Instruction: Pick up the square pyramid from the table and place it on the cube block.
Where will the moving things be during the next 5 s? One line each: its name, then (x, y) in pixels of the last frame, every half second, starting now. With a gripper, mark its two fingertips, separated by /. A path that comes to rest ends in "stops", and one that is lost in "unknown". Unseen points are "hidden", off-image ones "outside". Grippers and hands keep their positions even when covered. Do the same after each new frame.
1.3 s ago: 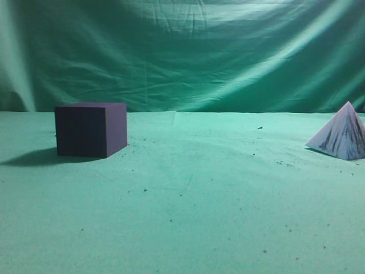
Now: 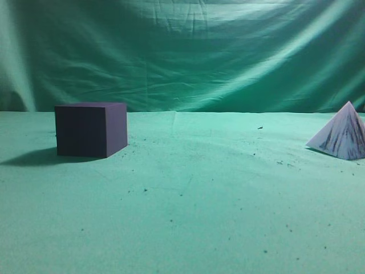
white marbled pyramid: (342, 134) (342, 134) (342, 134) (342, 134) (342, 134) (338, 111) hidden hidden (88, 81) stops
black robot gripper: outside outside outside outside (329, 157)/(364, 145) (326, 133)/(363, 123) outside outside (73, 103)/(118, 98) outside outside

